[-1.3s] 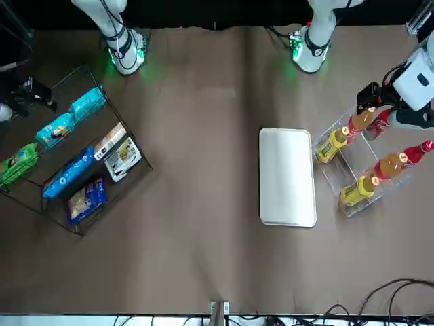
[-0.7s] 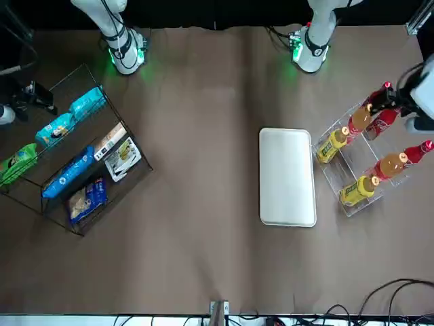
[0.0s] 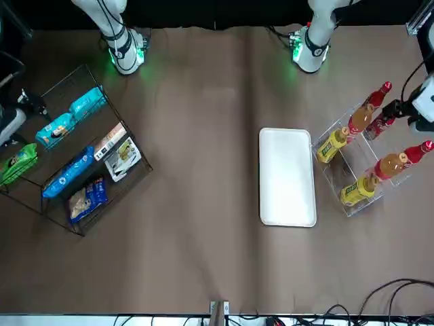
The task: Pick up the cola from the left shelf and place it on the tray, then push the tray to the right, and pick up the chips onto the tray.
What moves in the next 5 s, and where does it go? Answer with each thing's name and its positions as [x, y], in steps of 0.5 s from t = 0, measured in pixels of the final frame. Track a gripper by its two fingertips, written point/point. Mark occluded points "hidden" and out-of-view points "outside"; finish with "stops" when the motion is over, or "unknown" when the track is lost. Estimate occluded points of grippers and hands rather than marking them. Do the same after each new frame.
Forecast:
red cola bottle: [380, 124] [382, 123] [384, 122] [387, 121] [396, 120] [402, 122] [375, 145] [322, 164] [297, 174] stops
teal chips bag: [56, 130] [56, 130] [56, 130] [55, 130] [54, 126] [61, 125] [94, 132] [121, 155] [134, 171] [151, 172] [158, 179]
left gripper: [51, 120]/[28, 143] [48, 124]/[33, 141] [46, 128]/[37, 139] [44, 131]/[40, 137] [41, 125]/[38, 131] [49, 120]/[45, 126] [85, 124]/[81, 130] [115, 142]/[111, 148] [130, 159]/[125, 166] [149, 159]/[144, 166] [155, 168]/[150, 175]
right gripper: [384, 111]/[389, 117] [387, 107]/[393, 114] [391, 104]/[397, 110] [395, 101]/[402, 106] [406, 98]/[414, 103] [412, 100]/[421, 105] [381, 125]/[391, 130] [327, 150]/[335, 157] [297, 162]/[304, 169] [293, 166]/[299, 173] [299, 177]/[302, 182]

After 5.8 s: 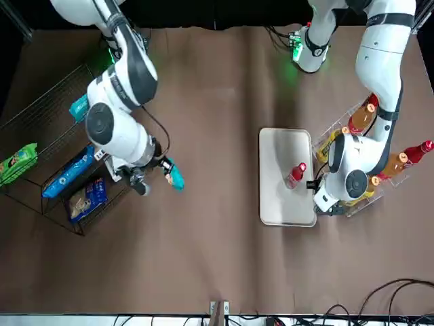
red cola bottle: [295, 176] [295, 176] [281, 173] [263, 168] [246, 164] [228, 161] [211, 157] stops
white rectangular tray: [288, 177] [288, 177] [274, 174] [256, 170] [240, 167] [224, 163] [208, 159] stops
teal chips bag: [174, 174] [168, 183] [164, 186] [161, 188] [167, 185] [178, 180] [189, 174] [189, 178] [188, 183] stops
left gripper: [172, 164]/[167, 171] [165, 173]/[160, 180] [162, 176]/[157, 184] [160, 177]/[154, 186] [167, 174]/[162, 185] [179, 170]/[175, 183] [191, 166]/[188, 180] [189, 164]/[186, 187] [179, 166]/[177, 192] [154, 173]/[153, 190] [126, 174]/[128, 183]
right gripper: [307, 183]/[309, 187] [306, 181]/[307, 185] [292, 178]/[293, 182] [275, 174]/[276, 178] [259, 171]/[260, 175] [243, 168]/[244, 172] [227, 165]/[229, 169] [268, 156]/[271, 163] [310, 144]/[313, 153] [327, 125]/[330, 133] [343, 109]/[346, 116]

